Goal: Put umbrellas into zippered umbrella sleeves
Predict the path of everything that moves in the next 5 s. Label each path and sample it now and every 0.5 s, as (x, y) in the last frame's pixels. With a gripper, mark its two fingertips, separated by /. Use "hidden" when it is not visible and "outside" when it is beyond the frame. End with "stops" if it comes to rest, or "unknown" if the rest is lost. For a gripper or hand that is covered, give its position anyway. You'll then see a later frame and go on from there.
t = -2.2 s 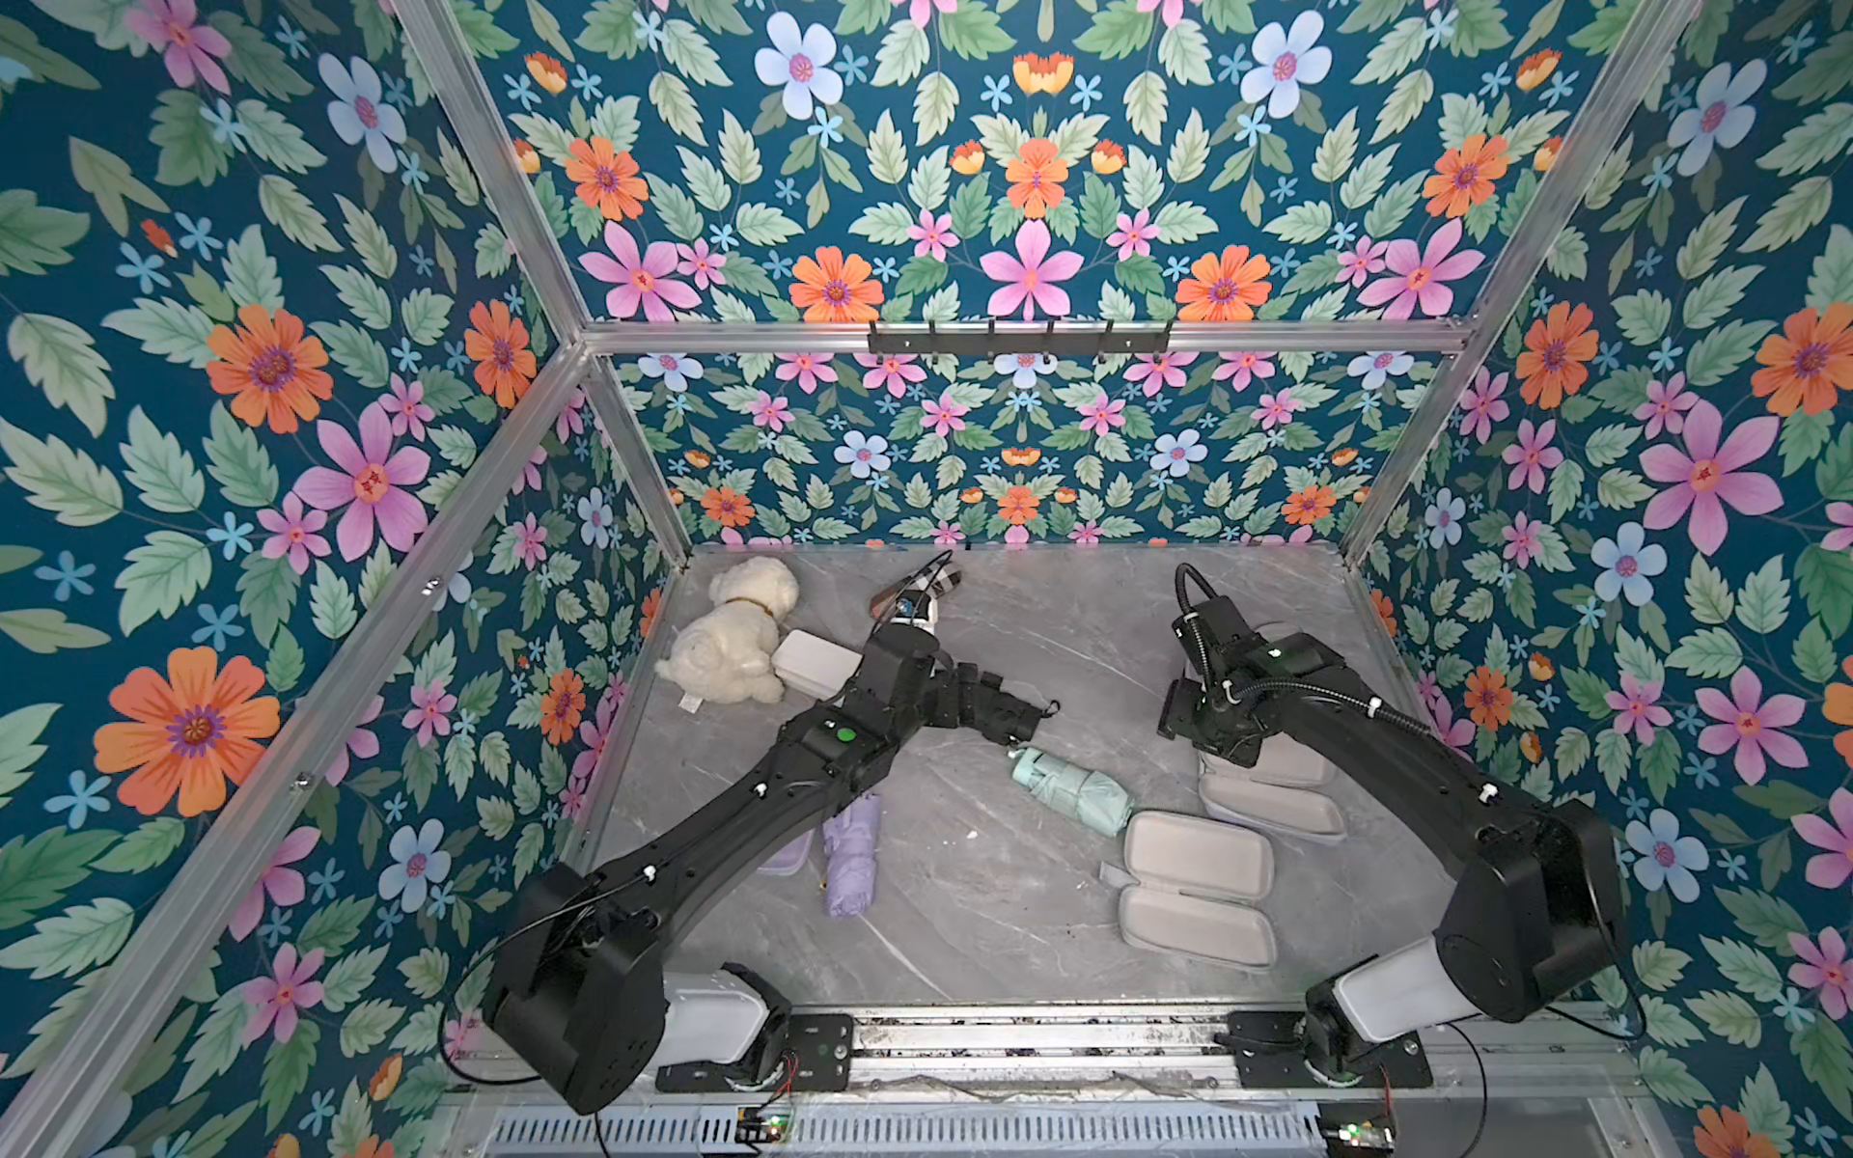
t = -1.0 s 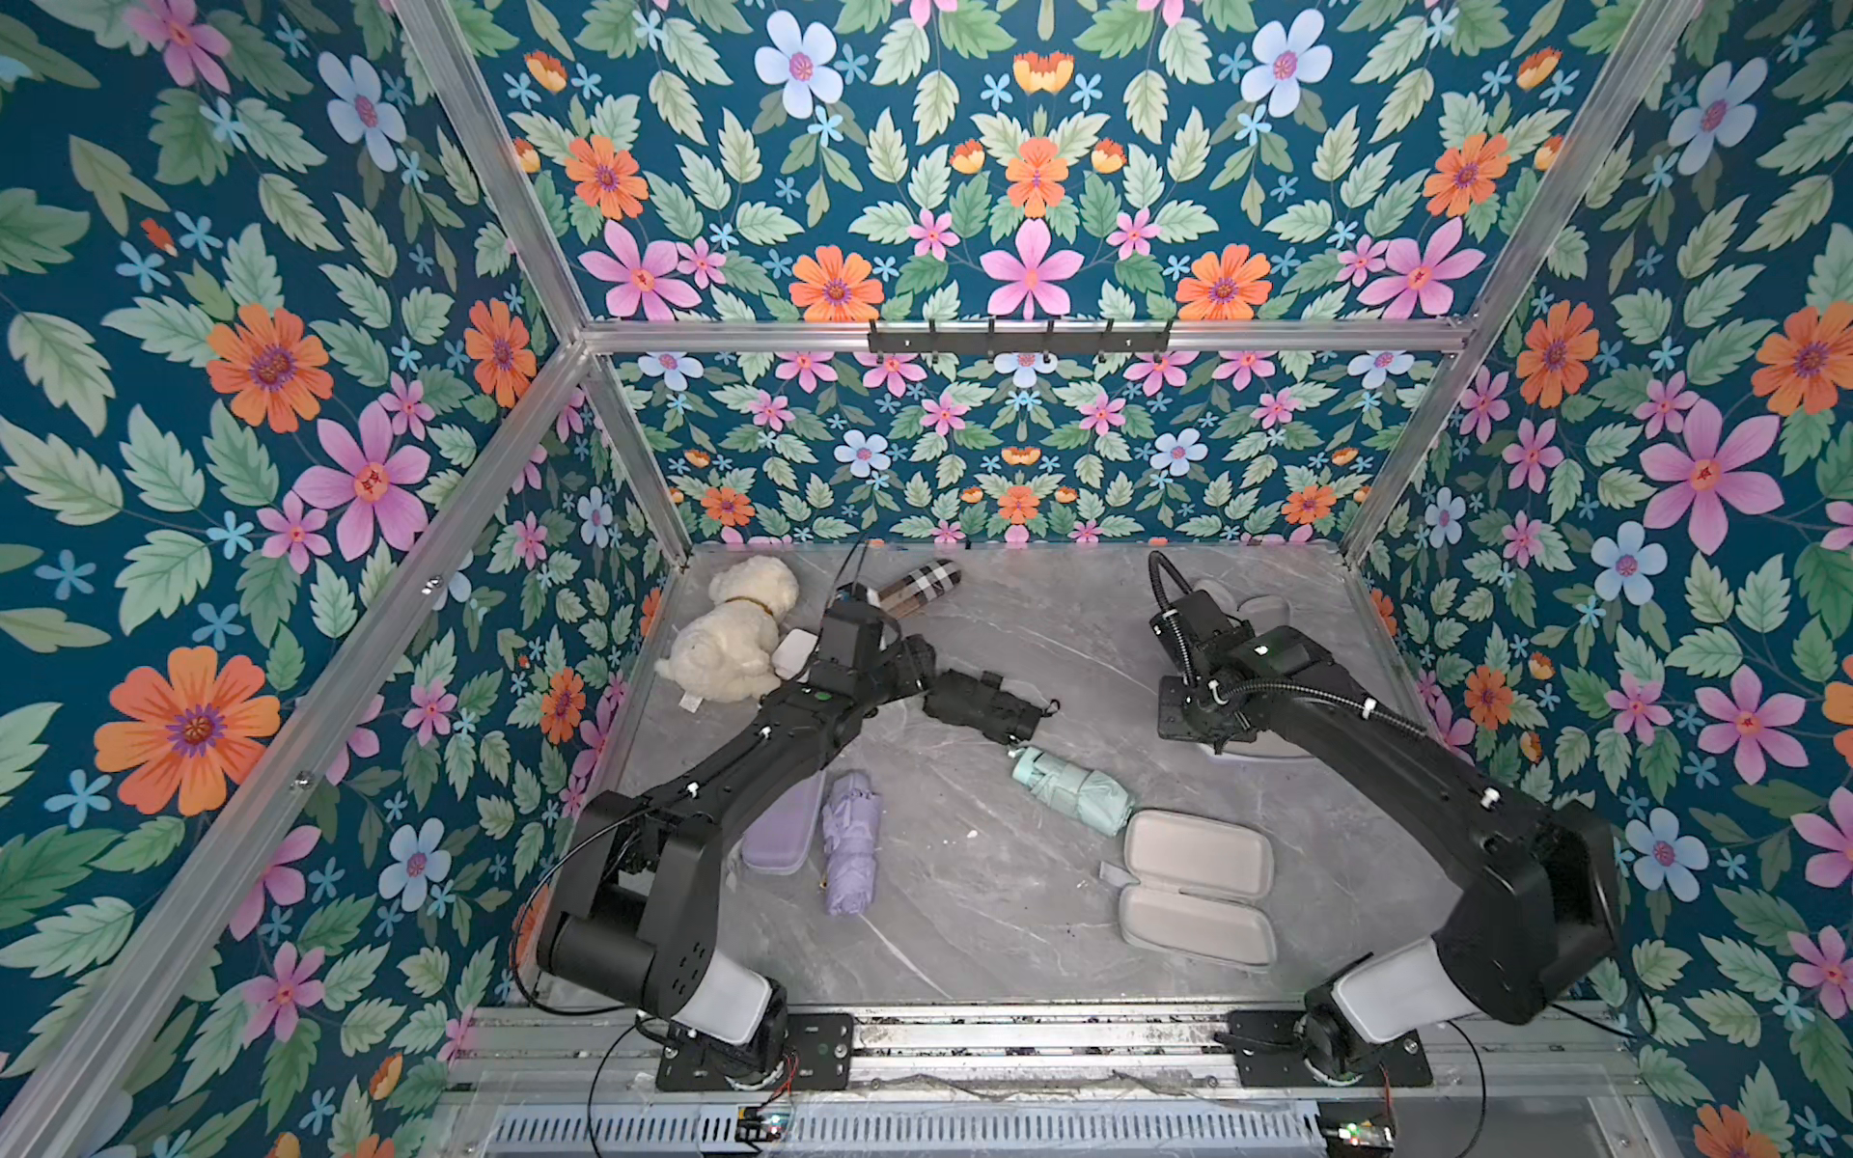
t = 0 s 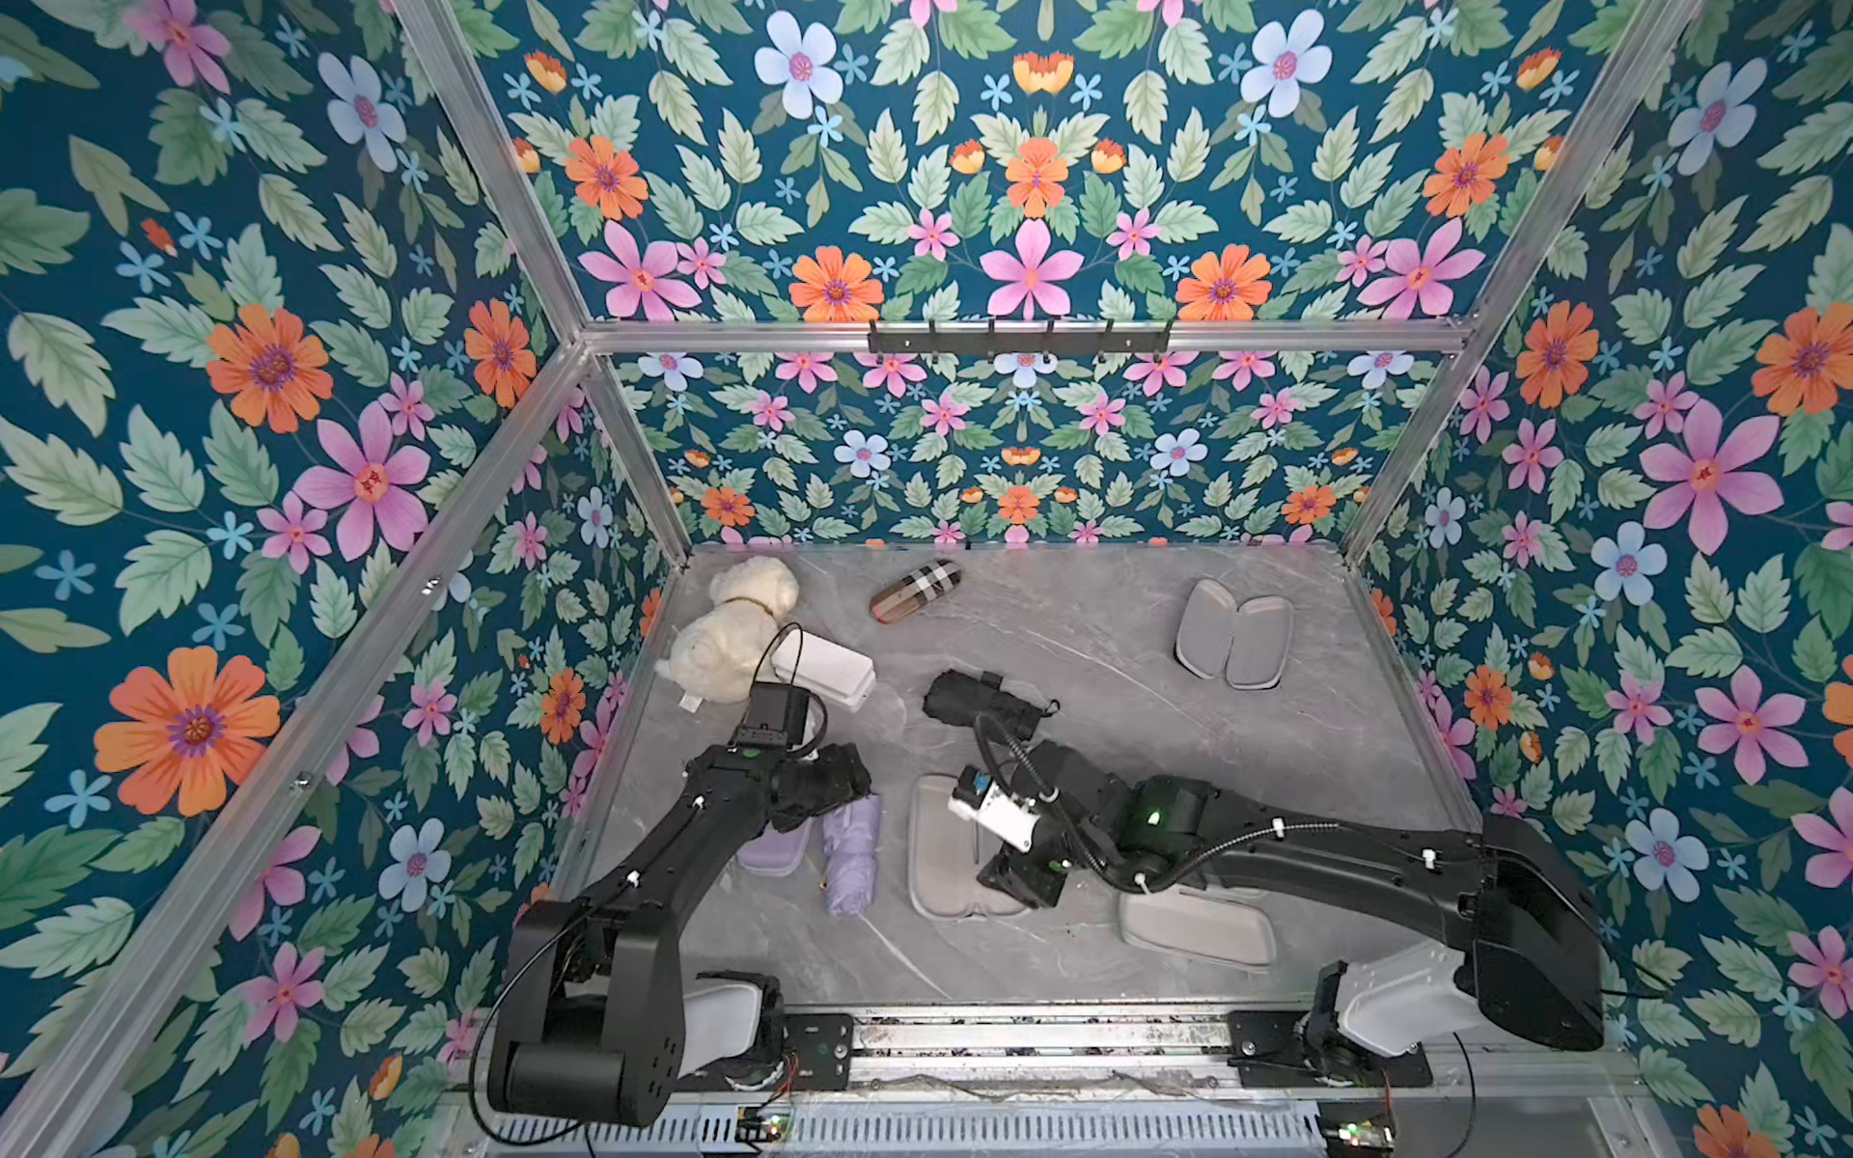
folded purple umbrella: (851, 842) (851, 842) (871, 825) (964, 813) (950, 842) (943, 851) (942, 859) (948, 857) hidden hidden hidden
robot's left gripper: (822, 803)/(871, 781) (818, 856)/(880, 836) (861, 842)/(889, 835) (952, 828)/(980, 823) (926, 833)/(978, 820) (895, 816)/(951, 803) (914, 839)/(957, 825) (897, 854)/(929, 839) (926, 853)/(945, 843) (891, 835)/(918, 818) (907, 887)/(946, 866)
robot's right gripper: (982, 879)/(1001, 839) (971, 782)/(1009, 772) (991, 790)/(1030, 784) (1045, 761)/(1082, 763) (1035, 774)/(1073, 776) (1025, 819)/(1070, 830) (1008, 794)/(1056, 796) (1017, 834)/(1065, 848) (942, 834)/(984, 843) stops

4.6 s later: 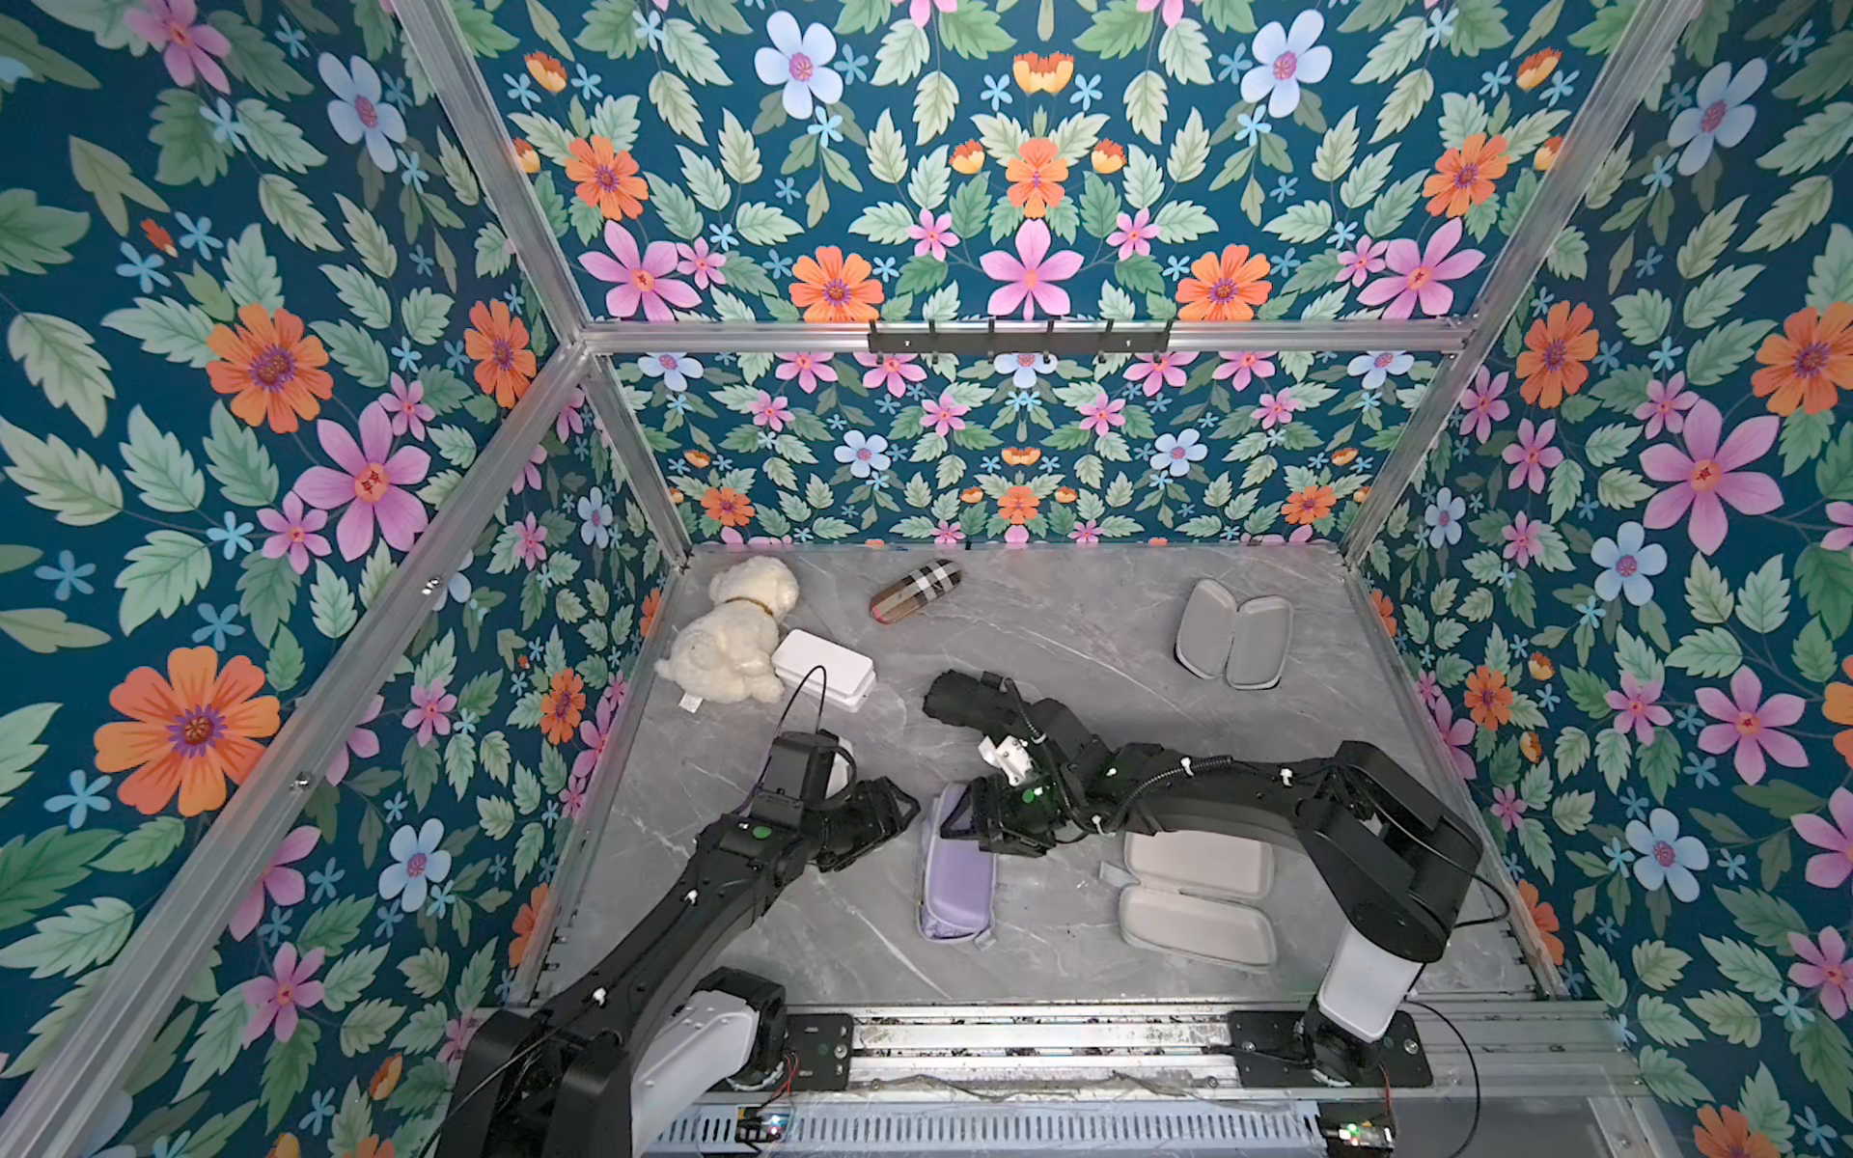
purple zippered sleeve with grey lining: (958, 863) (958, 863) (958, 860) (961, 857) (961, 816) (961, 751) (961, 720) (973, 710) (967, 710) (956, 711) (947, 713)
robot's left gripper: (882, 833)/(919, 810) (914, 887)/(948, 869) (930, 883)/(945, 874) (941, 880)/(947, 876) (924, 818)/(944, 800) (921, 779)/(948, 756) (947, 740)/(955, 730) (963, 732)/(968, 725) (971, 721)/(982, 709) (960, 706)/(969, 702) (952, 725)/(963, 722)
robot's right gripper: (944, 832)/(980, 845) (948, 818)/(974, 832) (975, 843)/(1013, 859) (956, 862)/(976, 870) (965, 817)/(970, 821) (967, 748)/(971, 752) (966, 713)/(975, 729) (988, 687)/(998, 707) (969, 680)/(972, 688) (1019, 657)/(1032, 670) (1047, 724)/(1075, 709)

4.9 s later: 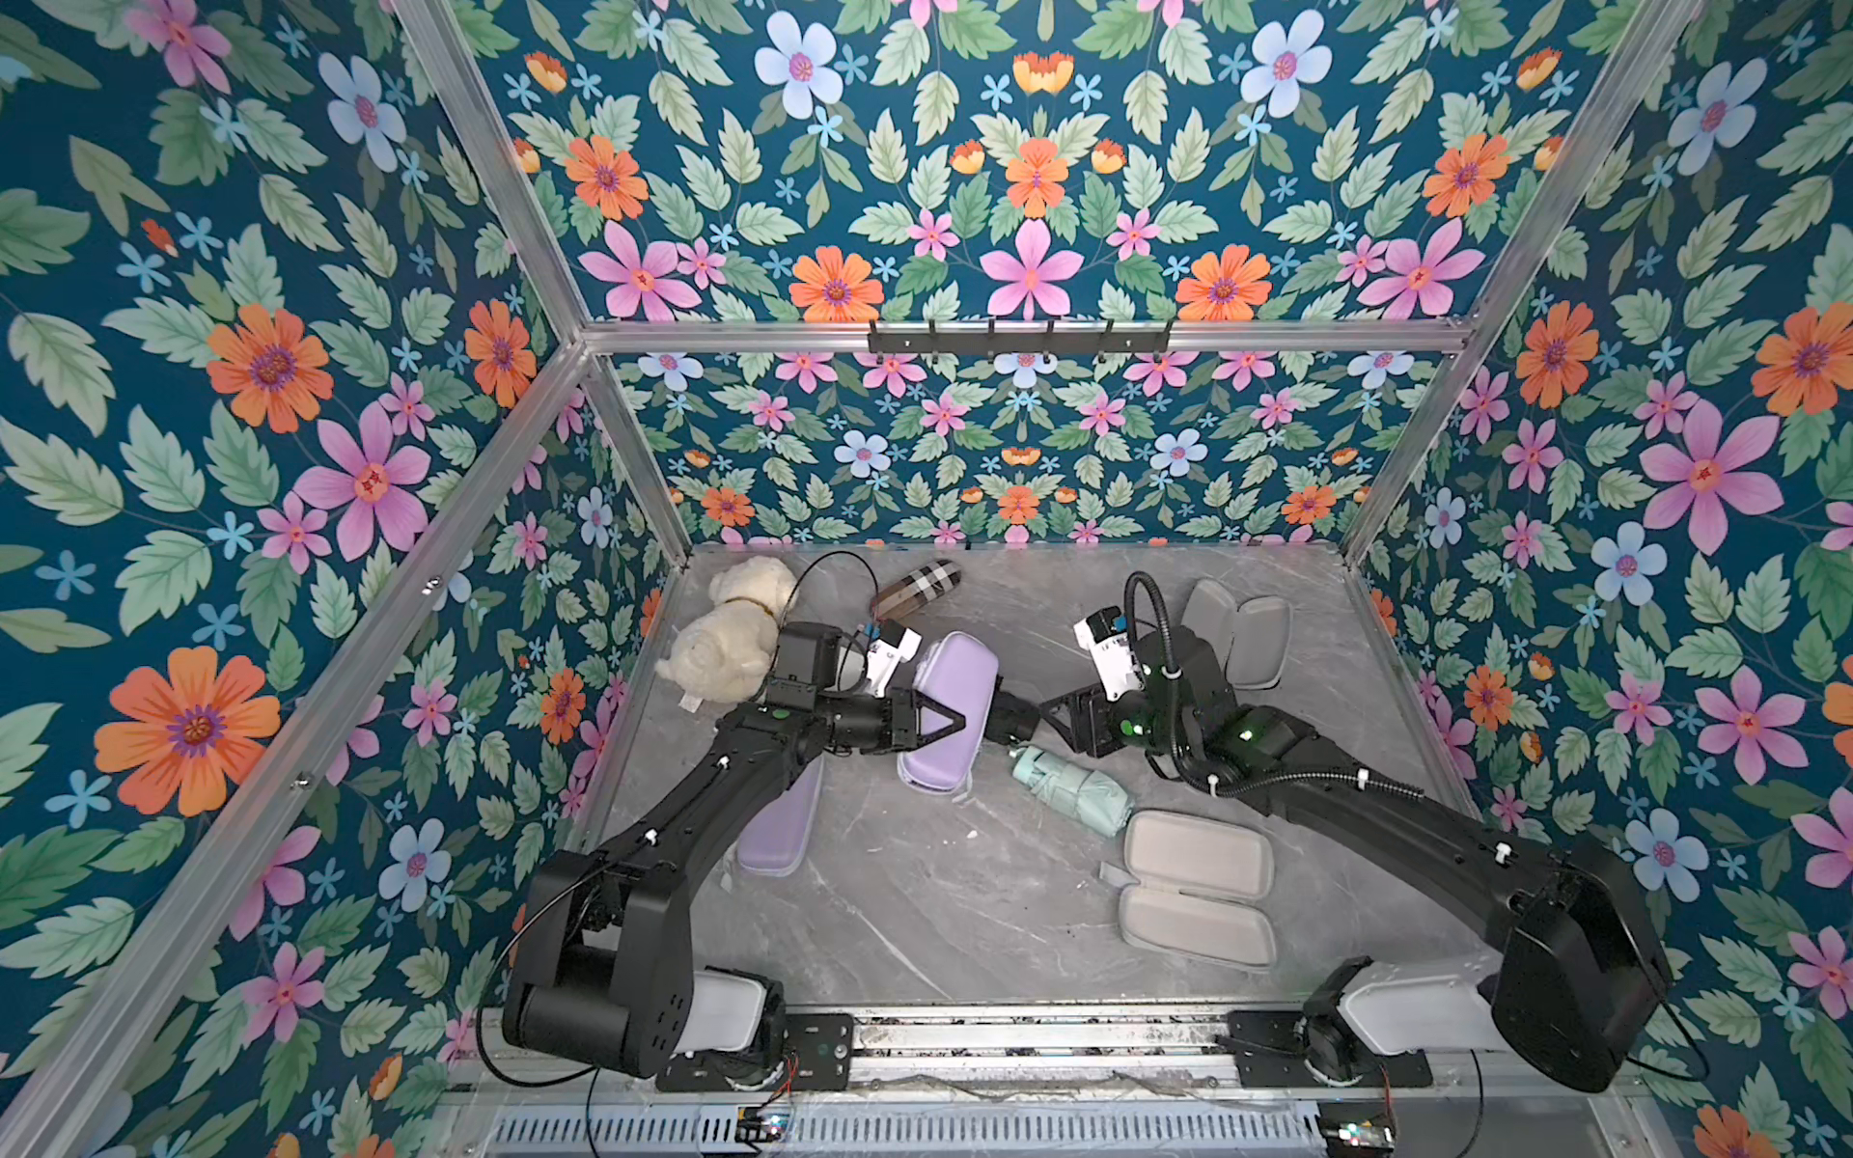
purple zippered sleeve with grey lining: (947, 712) (947, 714) (948, 715) (953, 718) (967, 730) (983, 732) (998, 734) (1009, 734) (1009, 729) (1006, 678) (1002, 654)
robot's left gripper: (953, 724)/(963, 721) (954, 726)/(965, 724) (957, 728)/(967, 725) (961, 728)/(970, 724) (976, 748)/(984, 746) (985, 742)/(994, 740) (1009, 749)/(1017, 749) (1019, 751)/(1032, 752) (1026, 744)/(1034, 746) (952, 704)/(976, 697) (956, 679)/(969, 661)
robot's right gripper: (1043, 709)/(1074, 697) (1018, 743)/(1034, 723) (981, 775)/(997, 750) (981, 758)/(986, 750) (1020, 678)/(1020, 676) (1057, 697)/(1089, 667) (1040, 692)/(1054, 690) (1015, 683)/(1015, 684) (1006, 696)/(1007, 697) (1015, 639)/(1017, 642) (1004, 616)/(1008, 625)

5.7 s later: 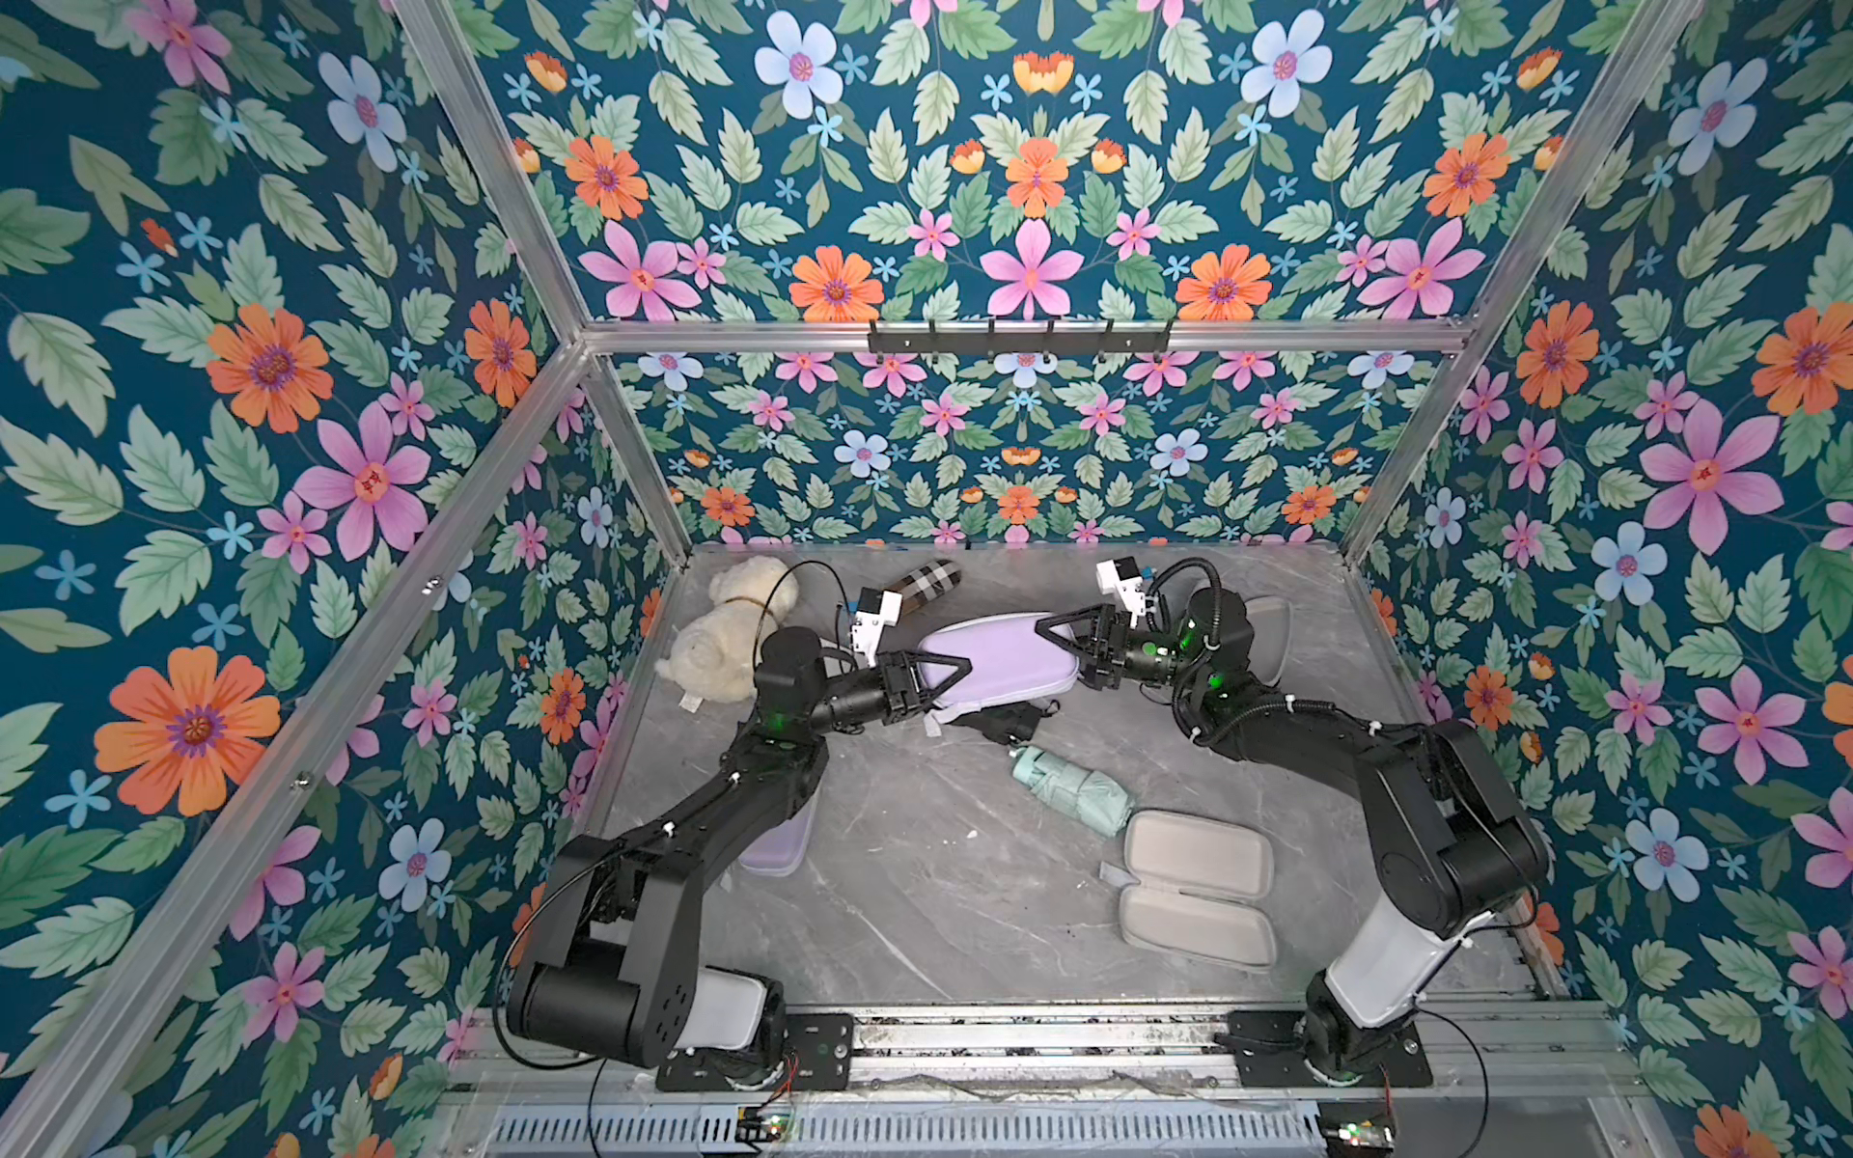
purple zippered sleeve with grey lining: (996, 666) (993, 671) (953, 620) (942, 615) (933, 611) (941, 616) (949, 621) (956, 628) (964, 646) (971, 664) (974, 673)
robot's left gripper: (964, 670)/(969, 665) (943, 664)/(958, 651) (919, 667)/(930, 639) (934, 629)/(937, 616) (927, 590)/(936, 585) (944, 600)/(957, 597) (944, 597)/(957, 594) (957, 610)/(967, 606) (961, 639)/(970, 636) (988, 654)/(996, 652) (992, 652)/(998, 648)
robot's right gripper: (1039, 625)/(1040, 645) (1023, 647)/(1024, 658) (993, 606)/(995, 619) (973, 636)/(979, 651) (1015, 692)/(1032, 692) (973, 700)/(998, 689) (979, 693)/(984, 690) (1006, 705)/(1008, 704) (1039, 708)/(1070, 717) (1014, 690)/(1031, 710) (1005, 690)/(1013, 703)

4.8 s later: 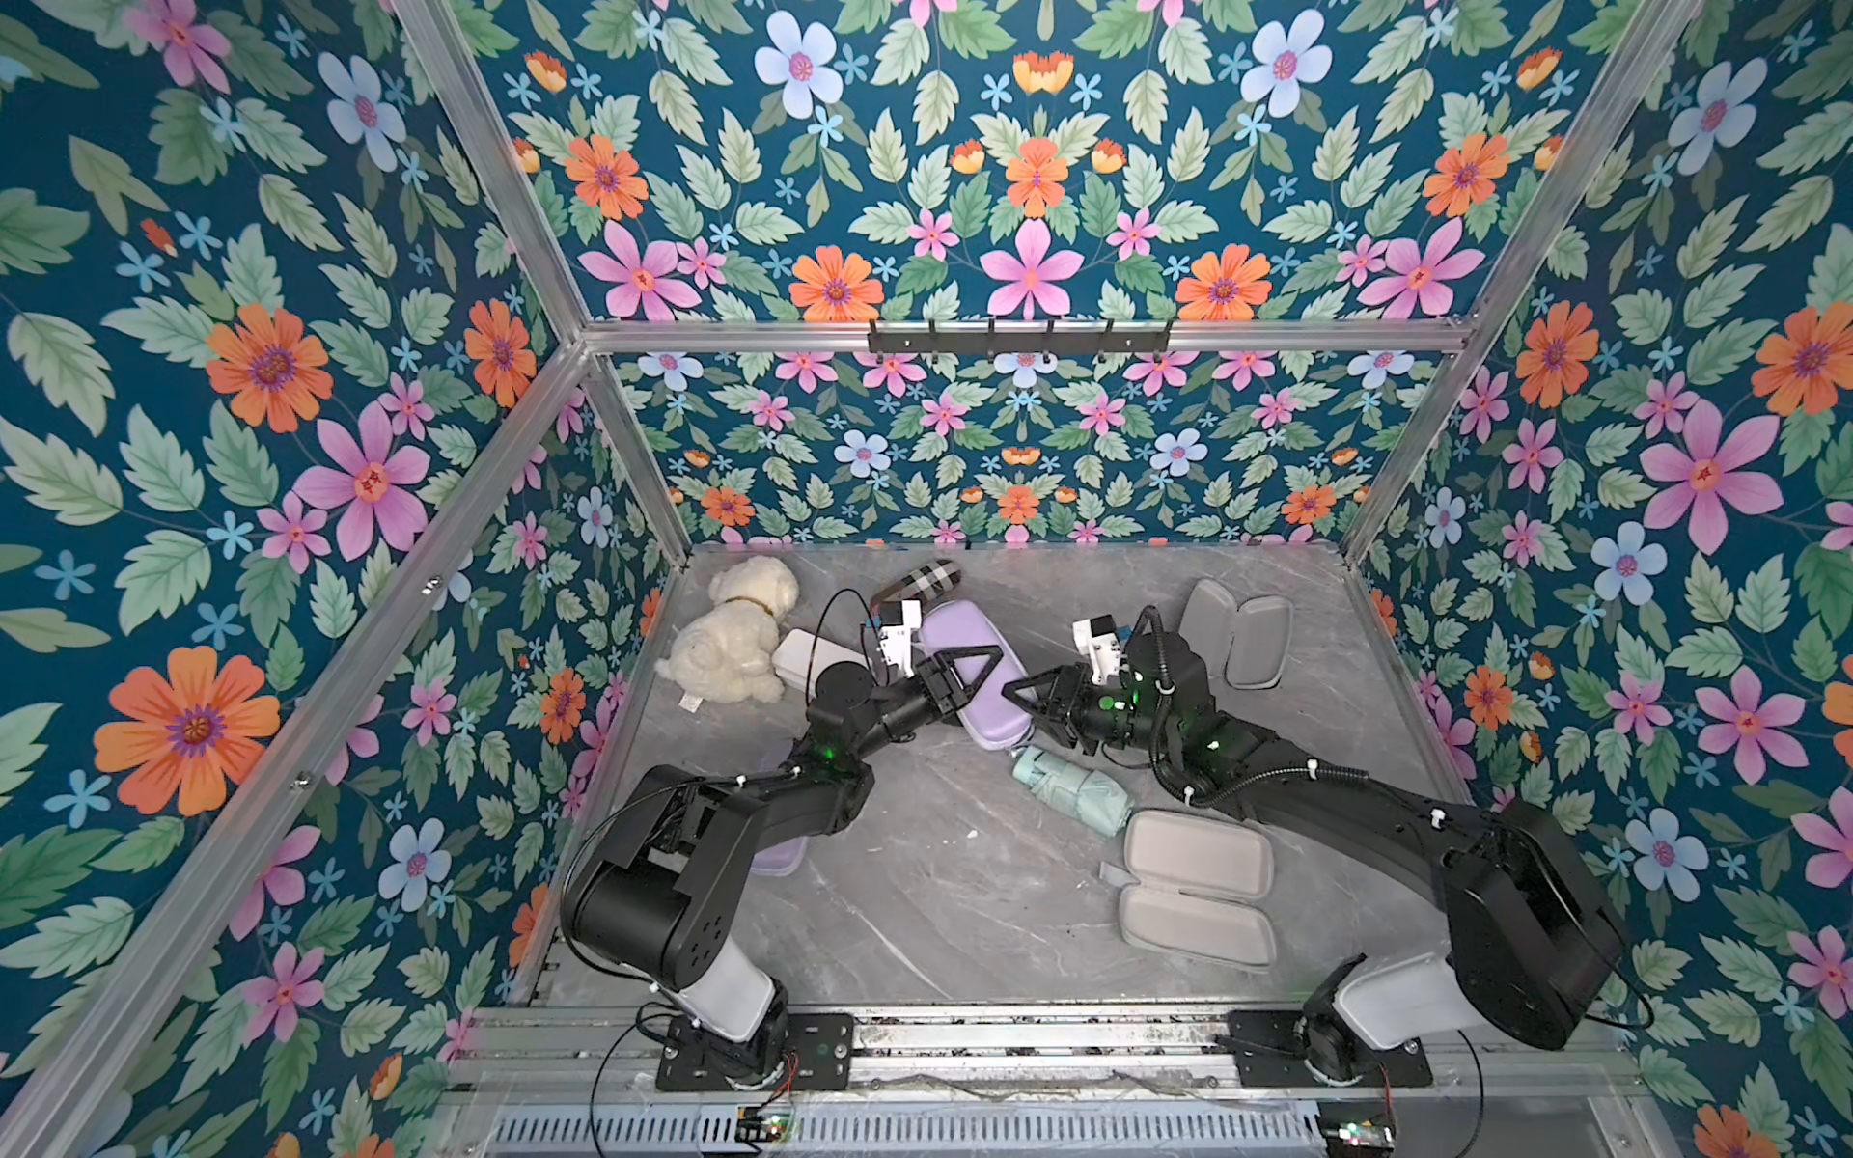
purple zippered sleeve with grey lining: (976, 675) (971, 669) (965, 663) (966, 654) (944, 634) (946, 632) (951, 635) (961, 645) (977, 678) (981, 705) (1003, 720)
robot's left gripper: (990, 660)/(1002, 652) (979, 649)/(985, 646) (983, 645)/(989, 641) (980, 637)/(984, 633) (949, 611)/(955, 608) (956, 612)/(962, 609) (956, 614)/(962, 611) (966, 629)/(973, 625) (988, 668)/(995, 666) (998, 697)/(1005, 697) (1023, 707)/(1029, 712)
robot's right gripper: (1004, 689)/(1011, 700) (1016, 698)/(1038, 721) (983, 697)/(995, 716) (987, 688)/(998, 703) (975, 749)/(1005, 729) (962, 721)/(980, 709) (973, 715)/(976, 713) (1012, 701)/(1013, 700) (1022, 682)/(1023, 681) (1039, 668)/(1073, 650) (1008, 674)/(1012, 674)

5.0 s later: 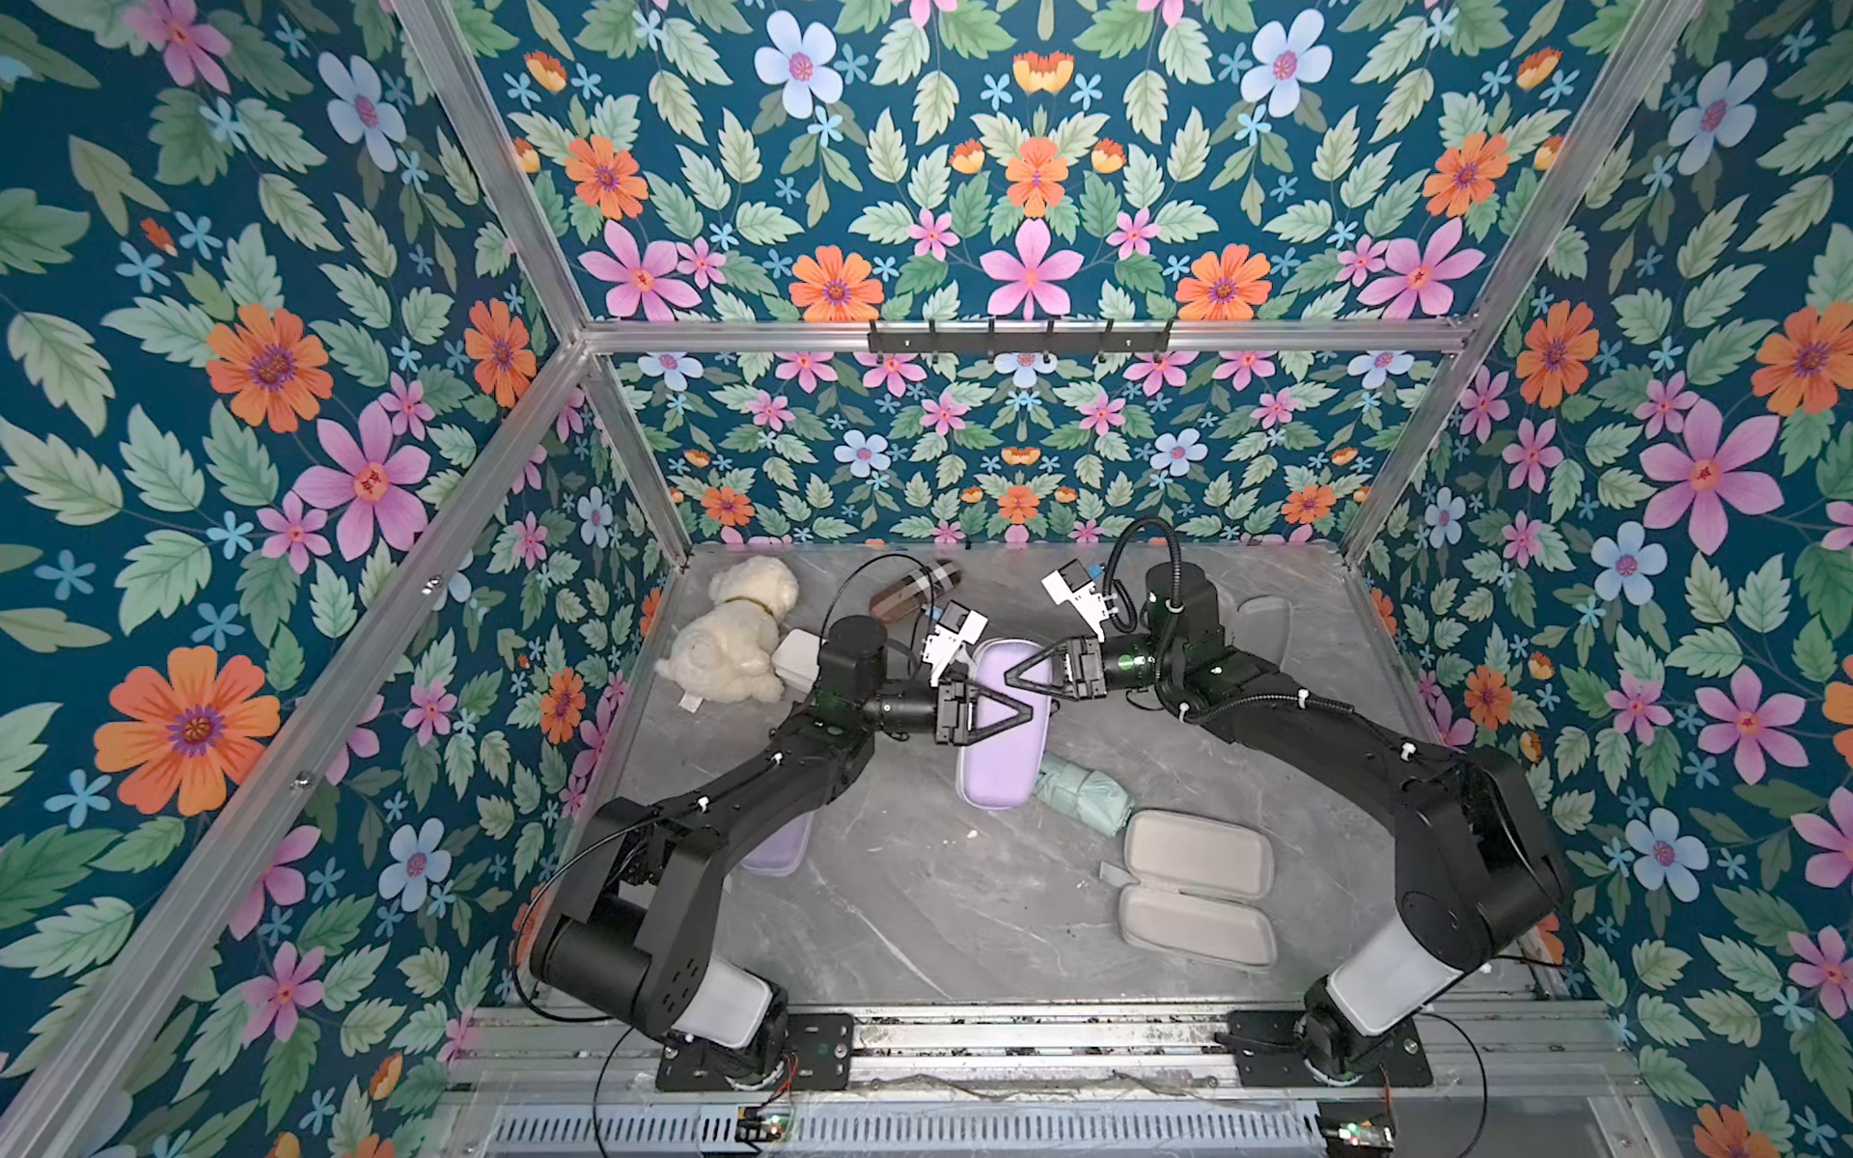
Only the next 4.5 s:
purple zippered sleeve with grey lining: (1005, 721) (995, 673) (979, 661) (973, 648) (971, 649) (970, 655) (977, 663) (981, 678) (987, 693) (1004, 695)
robot's left gripper: (1023, 706)/(1030, 711) (955, 712)/(964, 703) (957, 687)/(960, 680) (950, 672)/(952, 661) (952, 677)/(958, 667) (950, 675)/(956, 665) (943, 687)/(953, 679) (955, 708)/(967, 706) (948, 715)/(962, 712) (973, 718)/(983, 719)
robot's right gripper: (1007, 675)/(1010, 674) (1020, 624)/(1024, 630) (1012, 624)/(1021, 641) (1033, 701)/(1062, 693) (998, 681)/(1019, 666) (1007, 665)/(1008, 664) (1057, 645)/(1058, 644) (1061, 648)/(1064, 645) (1051, 673)/(1079, 653) (1034, 679)/(1043, 680)

